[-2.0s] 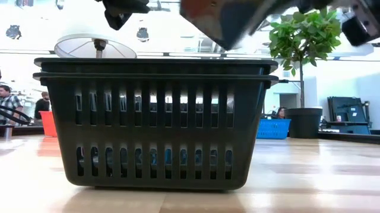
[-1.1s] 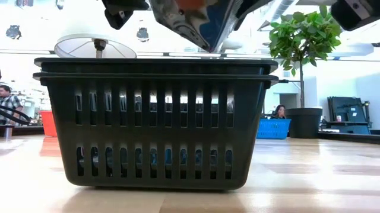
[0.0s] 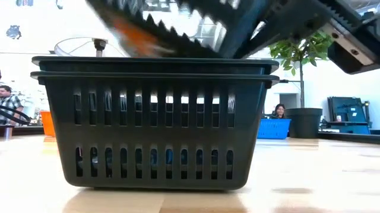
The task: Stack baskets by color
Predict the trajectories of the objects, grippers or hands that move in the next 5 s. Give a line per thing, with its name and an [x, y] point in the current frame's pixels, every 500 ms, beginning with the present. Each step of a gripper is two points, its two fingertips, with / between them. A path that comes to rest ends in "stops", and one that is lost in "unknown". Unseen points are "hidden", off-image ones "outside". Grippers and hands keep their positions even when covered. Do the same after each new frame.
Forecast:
black slotted basket: [171, 18] [154, 30] [153, 70] [153, 70] [154, 76] [159, 99] stops
small orange basket: [59, 124] [59, 124] [59, 124] [59, 124] [59, 124] [59, 124] [59, 124] [59, 124] [59, 121] [50, 124] [50, 124]
robot's left gripper: [148, 7]/[147, 0] [147, 7]/[145, 1] [146, 8]/[145, 1] [146, 7]/[144, 1] [147, 7]/[145, 0] [148, 5]/outside [140, 41]/[141, 37] [116, 81]/[121, 79] [103, 115]/[116, 115] [107, 100]/[119, 102] [82, 115]/[94, 120]
robot's right gripper: [212, 81]/[218, 87] [207, 70]/[223, 86] [205, 63]/[236, 95] [228, 9]/[249, 37] [215, 34]/[215, 35] [212, 69]/[212, 69] outside [263, 8]/[263, 8] [280, 32]/[280, 32] [265, 46]/[265, 46] [256, 48]/[257, 49]

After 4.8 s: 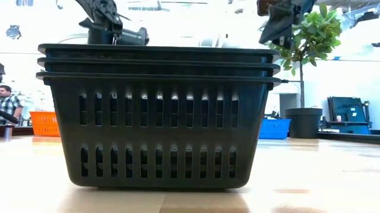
robot's left gripper: [89, 108]/[100, 112] [83, 125]/[93, 128] [100, 120]/[100, 120] [151, 85]/[150, 85] [181, 99]/[181, 99] [187, 107]/[187, 107] [188, 108]/[188, 108] [184, 110]/[184, 110] [184, 109]/[184, 110] [185, 102]/[185, 105] [182, 65]/[186, 58]
robot's right gripper: [258, 49]/[258, 49] [256, 48]/[256, 49] [256, 50]/[256, 50] [257, 50]/[257, 51] [261, 50]/[261, 50] [263, 51]/[263, 51] [263, 51]/[263, 52] [264, 51]/[264, 52] [264, 51]/[264, 52] [266, 53]/[266, 53] [262, 57]/[264, 61]

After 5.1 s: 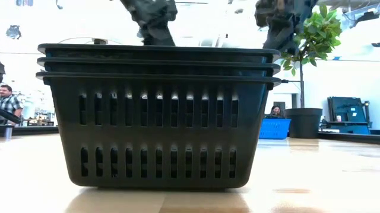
small blue basket: [271, 129] [271, 129] [271, 129] [272, 129] [273, 126] [265, 108] [233, 84] [200, 60] [180, 46] hidden hidden
robot's left gripper: [175, 60]/[179, 52] [153, 53]/[156, 42] [148, 57]/[151, 45] [151, 60]/[155, 49] [151, 65]/[155, 53] [147, 47]/[151, 38] [136, 55]/[139, 45] [128, 65]/[127, 55] [131, 47]/[123, 32] [126, 33]/[117, 14] [123, 32]/[114, 13]
robot's right gripper: [260, 61]/[262, 66] [249, 106]/[251, 107] [253, 126]/[254, 124] [257, 133]/[256, 131] [260, 133]/[260, 132] [255, 107]/[255, 107] [220, 57]/[220, 57] [189, 43]/[189, 43] [177, 52]/[178, 52] [178, 74]/[178, 75] [183, 85]/[183, 85]

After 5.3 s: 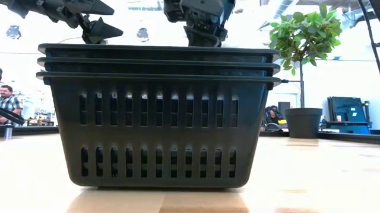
robot's left gripper: [123, 33]/[114, 14] [123, 33]/[115, 15] [123, 34]/[116, 15] [123, 34]/[116, 15] [122, 36]/[115, 17] [122, 37]/[115, 18] [120, 40]/[113, 22] [120, 40]/[113, 21] [120, 39]/[114, 21] [121, 41]/[116, 23] [122, 43]/[119, 26]
robot's right gripper: [185, 86]/[187, 87] [186, 87]/[189, 88] [187, 86]/[187, 86] [187, 80]/[187, 80] [190, 67]/[190, 67] [189, 80]/[191, 83] [185, 89]/[193, 97] [186, 105]/[189, 107] [186, 88]/[186, 88] [192, 107]/[192, 107] [197, 117]/[197, 117]

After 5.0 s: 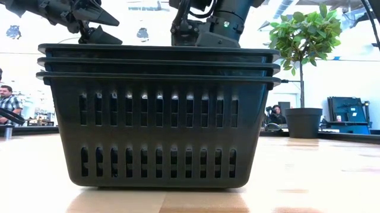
robot's left gripper: [122, 43]/[119, 26] [124, 40]/[122, 22] [124, 40]/[123, 23] [124, 40]/[122, 23] [127, 32]/[125, 15] [129, 1]/outside [107, 20]/[105, 12] [106, 38]/[106, 38] [107, 30]/[107, 30] [108, 42]/[108, 42] [103, 51]/[103, 51]
robot's right gripper: [197, 117]/[197, 117] [195, 117]/[195, 117] [197, 118]/[197, 118] [198, 100]/[198, 101] [213, 48]/[215, 54] [232, 14]/[232, 18] [264, 28]/[264, 28] [278, 49]/[278, 49] [285, 66]/[285, 66] [288, 84]/[288, 84] [290, 74]/[290, 74]

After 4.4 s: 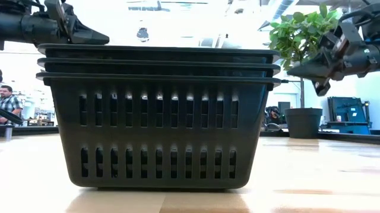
robot's left gripper: [110, 41]/[110, 41] [103, 49]/[103, 49] [106, 56]/[106, 56] [106, 59]/[106, 59] stops

